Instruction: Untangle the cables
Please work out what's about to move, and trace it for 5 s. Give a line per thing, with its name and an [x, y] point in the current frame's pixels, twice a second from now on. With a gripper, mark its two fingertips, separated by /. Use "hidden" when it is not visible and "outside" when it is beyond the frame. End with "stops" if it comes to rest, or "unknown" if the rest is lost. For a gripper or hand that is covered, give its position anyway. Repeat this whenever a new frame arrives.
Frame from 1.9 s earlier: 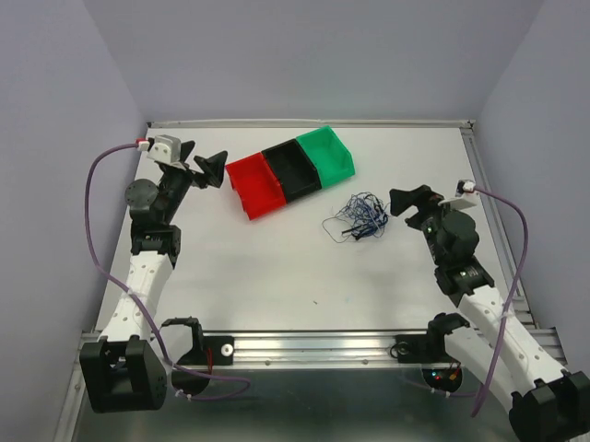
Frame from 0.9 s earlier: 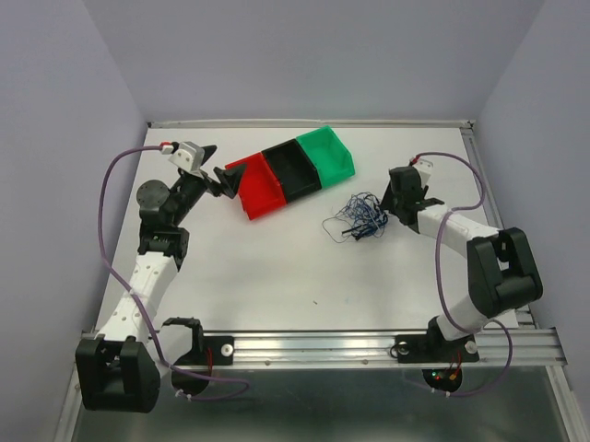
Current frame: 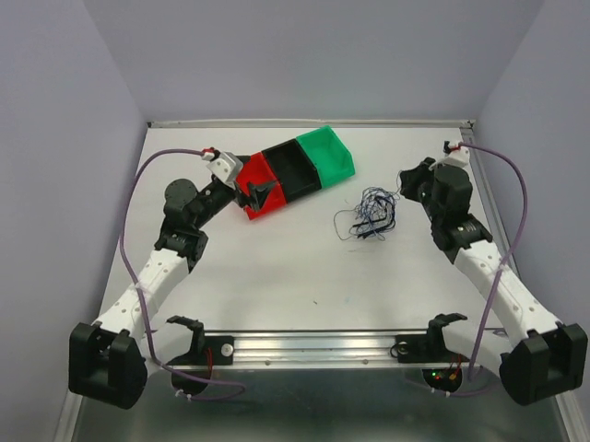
tangle of thin blue and black cables: [372, 214] [366, 222] [362, 227] [358, 231] [357, 237] [361, 239] [353, 237] [348, 235] [348, 236] [343, 241] [329, 230]
robot's left gripper: [249, 157]/[274, 179] [309, 178]/[324, 203] [353, 181]/[362, 200] [361, 196]/[366, 209] [368, 208]/[372, 216] [366, 210]/[369, 216] [354, 188]/[365, 207] [356, 199]/[365, 219] [359, 214]/[359, 214] [357, 187]/[357, 187] [345, 182]/[345, 182]
robot's right gripper: [403, 172]/[403, 172] [377, 184]/[377, 184] [369, 191]/[369, 191] [367, 189]/[367, 189] [368, 190]/[368, 190] [423, 113]/[423, 113] [411, 159]/[411, 159] [426, 164]/[426, 164] [431, 164]/[431, 164] [383, 175]/[404, 182] [374, 190]/[390, 189]

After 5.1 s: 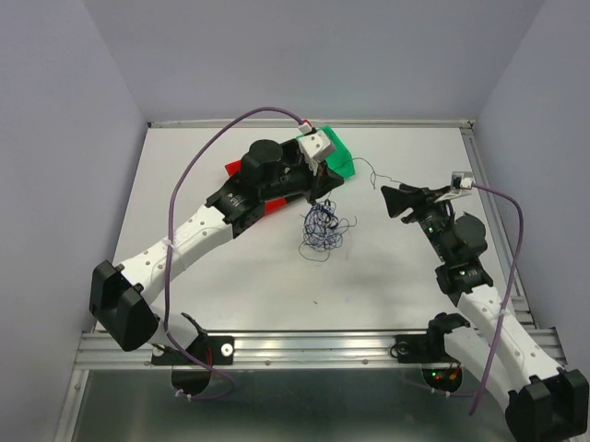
tangle of thin blue and black cables: [324, 226] [327, 234] [319, 230] [322, 234] [324, 236] [324, 224] [278, 226] [250, 230] [287, 232] [324, 234] [367, 241]
robot's left gripper: [344, 180]/[344, 180] [343, 178]/[343, 178] [342, 178]/[342, 178] [344, 180]/[344, 180] [335, 170]/[335, 170] [290, 99]/[290, 99] [269, 70]/[269, 70] [281, 86]/[281, 86] [295, 96]/[295, 96] [287, 121]/[287, 121] [333, 179]/[333, 179]
robot's right gripper: [383, 185]/[399, 184] [373, 191]/[386, 182] [320, 221]/[332, 208] [318, 205]/[330, 196] [313, 213]/[323, 208] [339, 215]/[349, 214] [336, 222]/[358, 217] [291, 229]/[308, 209] [281, 216]/[281, 216] [321, 174]/[321, 174] [344, 159]/[344, 159]

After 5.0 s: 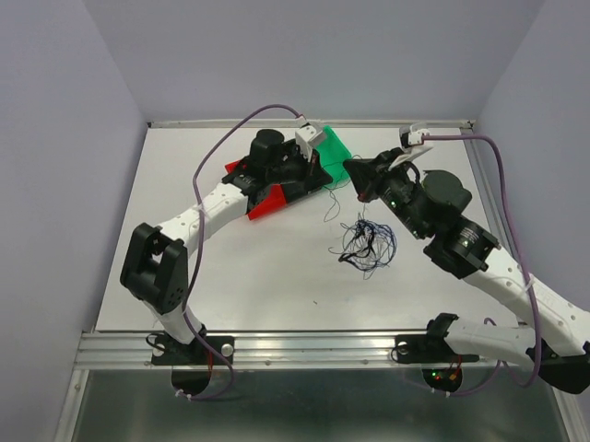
tangle of thin blue and black cables: [367, 241] [345, 231] [359, 232] [349, 236] [344, 237] [345, 238] [349, 248] [349, 255] stops
robot's left gripper: [333, 179]/[333, 179] [310, 162]/[328, 176] [335, 205]/[342, 226] [347, 200]/[353, 217] [357, 202]/[362, 214] [362, 210]/[365, 216] [365, 228]/[367, 233] [365, 240]/[367, 244] [368, 231]/[370, 236] [370, 232]/[372, 247] [378, 247]/[378, 249]
robot's right gripper: [344, 159]/[344, 159] [358, 166]/[358, 166] [358, 167]/[358, 167] [343, 173]/[343, 173] [345, 171]/[345, 171] [394, 100]/[394, 100] [475, 26]/[475, 26] outside outside [539, 85]/[539, 85] [549, 79]/[549, 79]

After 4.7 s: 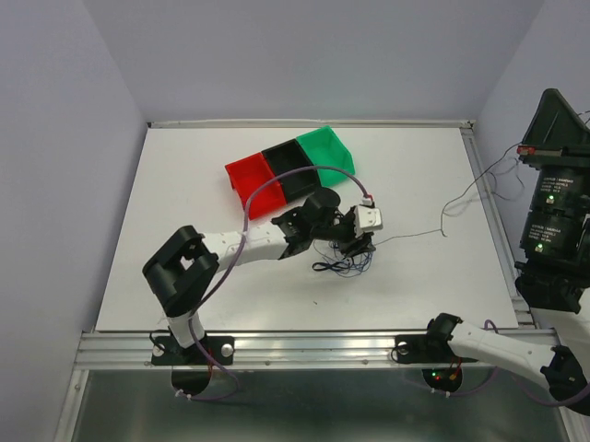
tangle of thin blue and black cables: [348, 257] [350, 257] [354, 252] [354, 249] [345, 255] [339, 258] [336, 250] [332, 242] [333, 243] [333, 244] [331, 247]
robot's left gripper: [374, 234]/[376, 249] [377, 249]/[377, 249] [379, 225]/[379, 225] [367, 212]/[367, 212] [364, 222]/[364, 222] [364, 234]/[364, 234] [353, 215]/[353, 215] [353, 211]/[353, 211] [353, 214]/[353, 214] [353, 218]/[353, 218] [353, 212]/[353, 212]
robot's right gripper: [550, 81]/[550, 81] [550, 80]/[550, 80] [507, 110]/[507, 110] [444, 117]/[444, 117] [430, 127]/[456, 137] [424, 140]/[452, 154] [394, 212]/[407, 211] [363, 225]/[375, 219] [328, 244]/[342, 236] [328, 230]/[341, 222] [324, 231]/[330, 228]

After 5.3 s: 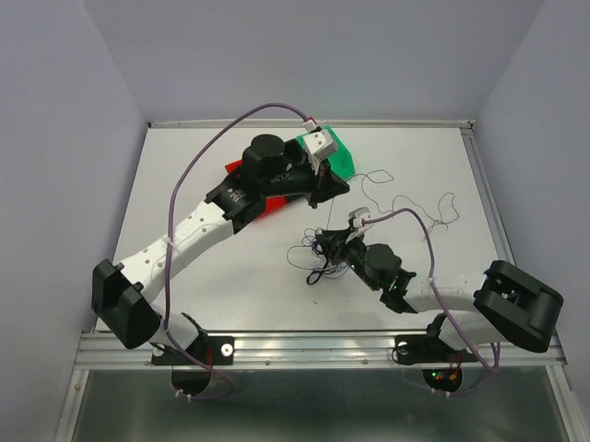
tangle of thin blue and black cables: [327, 250] [319, 248] [312, 247] [309, 244] [328, 248] [336, 256] [339, 258] [328, 267] [320, 276] [322, 273] [328, 264]
robot's left gripper: [349, 186]/[349, 186] [353, 111]/[353, 111] [371, 111]/[371, 111] [379, 69]/[379, 69] [359, 51]/[359, 51] [355, 60]/[355, 60] [354, 59]/[354, 59] [354, 109]/[354, 109] [381, 128]/[382, 129] [357, 131]/[374, 158] [286, 172]/[303, 207]
robot's right gripper: [316, 234]/[321, 231] [310, 233]/[314, 231] [291, 231]/[296, 229] [295, 250]/[301, 248] [308, 269]/[311, 269] [328, 282]/[330, 281] [326, 285]/[344, 276] [329, 283]/[329, 283] [319, 294]/[319, 294] [325, 285]/[325, 285] [332, 276]/[332, 276]

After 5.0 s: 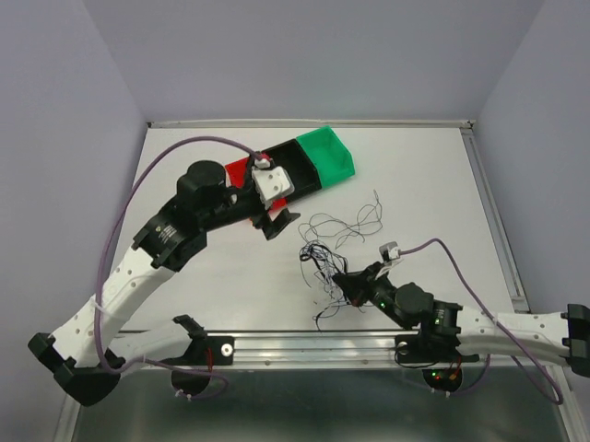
tangle of thin blue and black cables: [329, 263] [332, 260] [332, 258] [337, 248] [292, 227] [222, 199] [191, 189] [252, 221] [254, 253] [251, 269] [251, 271]
robot's left gripper: [284, 179]/[301, 214] [300, 225]/[309, 255] [316, 231]/[321, 253] [314, 226]/[314, 226] [291, 210]/[291, 210] [277, 200]/[277, 200] [184, 162]/[184, 162] [205, 179]/[205, 179] [231, 221]/[231, 221] [238, 244]/[238, 244] [240, 253]/[240, 253]
robot's right gripper: [333, 275]/[333, 275] [334, 268]/[334, 268] [332, 264]/[332, 264] [346, 249]/[346, 249] [367, 248]/[368, 248] [368, 247]/[370, 247] [391, 248]/[392, 249] [339, 249]/[365, 241] [302, 228]/[324, 210] [259, 235]/[269, 209] [258, 213]/[258, 213]

